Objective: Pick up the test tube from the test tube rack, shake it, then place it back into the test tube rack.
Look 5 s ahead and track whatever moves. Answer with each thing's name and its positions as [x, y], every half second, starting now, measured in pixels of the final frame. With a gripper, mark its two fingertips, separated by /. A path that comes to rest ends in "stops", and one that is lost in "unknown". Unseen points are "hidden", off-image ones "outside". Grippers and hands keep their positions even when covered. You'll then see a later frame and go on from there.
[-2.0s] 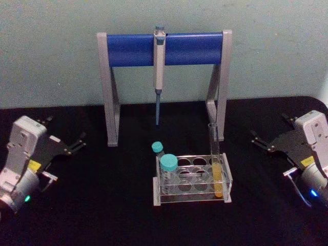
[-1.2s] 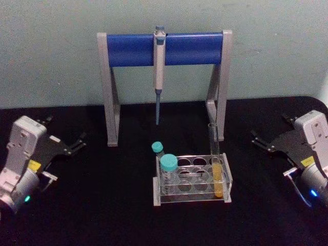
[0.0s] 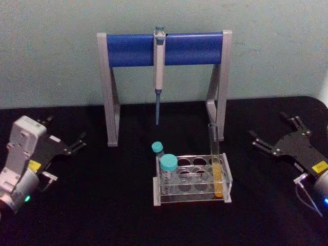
glass test tube with orange liquid: [216, 160] [216, 160] [216, 160] [216, 160] [216, 160] [216, 160] [216, 160] [217, 160] [218, 159] [219, 155] [222, 146]
robot's right gripper: [252, 132]/[281, 114] [231, 138]/[256, 115] [213, 139]/[235, 118] [207, 142]/[228, 123] [205, 146]/[225, 127] [205, 146]/[225, 127] [207, 142]/[221, 129] [213, 138]/[218, 133] [213, 138]/[218, 134] [215, 135]/[220, 131] [217, 128]/[222, 123]

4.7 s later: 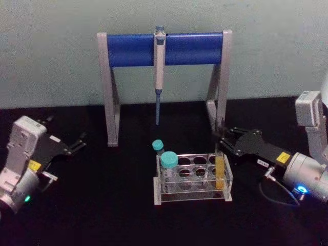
glass test tube with orange liquid: [220, 153] [223, 140] [226, 126] [231, 109] [225, 104] [228, 104] [230, 104] [228, 105] [217, 118] [227, 121] [226, 111]
robot's right gripper: [216, 132]/[221, 128] [218, 124]/[223, 119] [228, 103]/[233, 98] [231, 88]/[237, 83] [220, 85]/[226, 81] [210, 102]/[215, 96] [234, 98]/[240, 92] [227, 83]/[232, 79] [211, 95]/[215, 90] [233, 99]/[238, 94] [229, 85]/[234, 80]

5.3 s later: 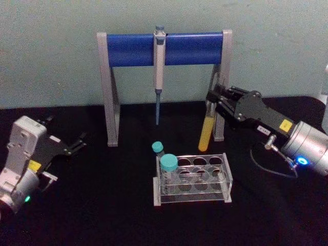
glass test tube with orange liquid: [211, 112] [218, 124] [226, 115] [226, 122] [228, 129] [230, 136] [227, 139] [224, 143] [222, 148] [220, 154] [219, 157]
robot's right gripper: [211, 91]/[216, 86] [218, 103]/[223, 97] [227, 94]/[232, 89] [223, 98]/[227, 92] [227, 109]/[232, 103] [230, 116]/[234, 110] [226, 119]/[230, 113] [223, 125]/[227, 119] [220, 130]/[224, 125] [218, 135]/[222, 130] [216, 138]/[220, 133]

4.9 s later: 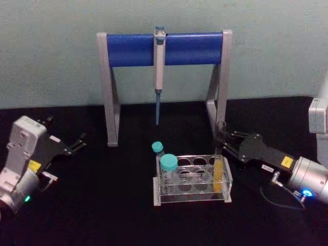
robot's right gripper: [217, 137]/[221, 132] [216, 140]/[220, 135] [215, 141]/[219, 136] [215, 141]/[219, 136] [213, 143]/[220, 135] [209, 148]/[223, 130] [209, 149]/[225, 129] [212, 138]/[230, 116] [248, 98]/[278, 82] [253, 123]/[281, 115] [251, 128]/[279, 120]

